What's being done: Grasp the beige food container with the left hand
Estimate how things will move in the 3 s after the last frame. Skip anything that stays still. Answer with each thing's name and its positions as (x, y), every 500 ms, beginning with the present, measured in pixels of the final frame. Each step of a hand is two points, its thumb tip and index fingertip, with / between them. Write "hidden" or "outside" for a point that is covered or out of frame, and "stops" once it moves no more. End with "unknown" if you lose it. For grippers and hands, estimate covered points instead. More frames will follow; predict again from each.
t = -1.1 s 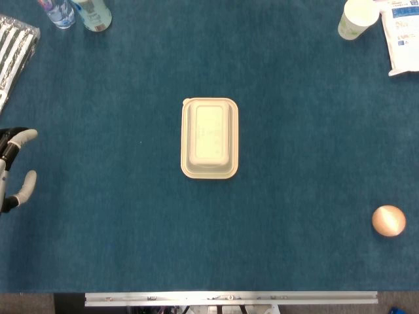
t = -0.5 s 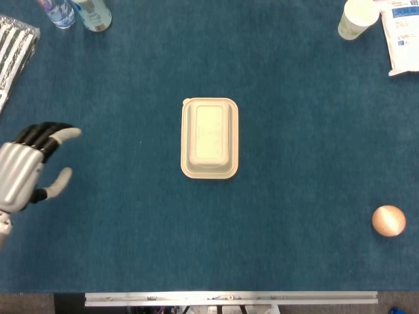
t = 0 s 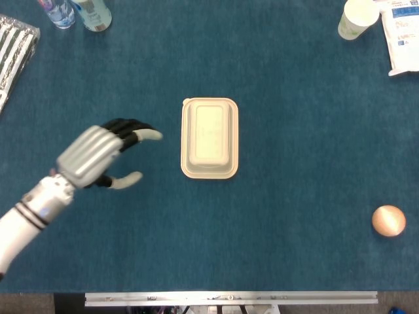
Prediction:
left robot hand: (141, 175)/(161, 136) (191, 177)/(207, 133) (204, 180)/(219, 138) (200, 181)/(218, 142) (196, 181)/(215, 142) (154, 172)/(166, 131) (85, 158)/(87, 111)

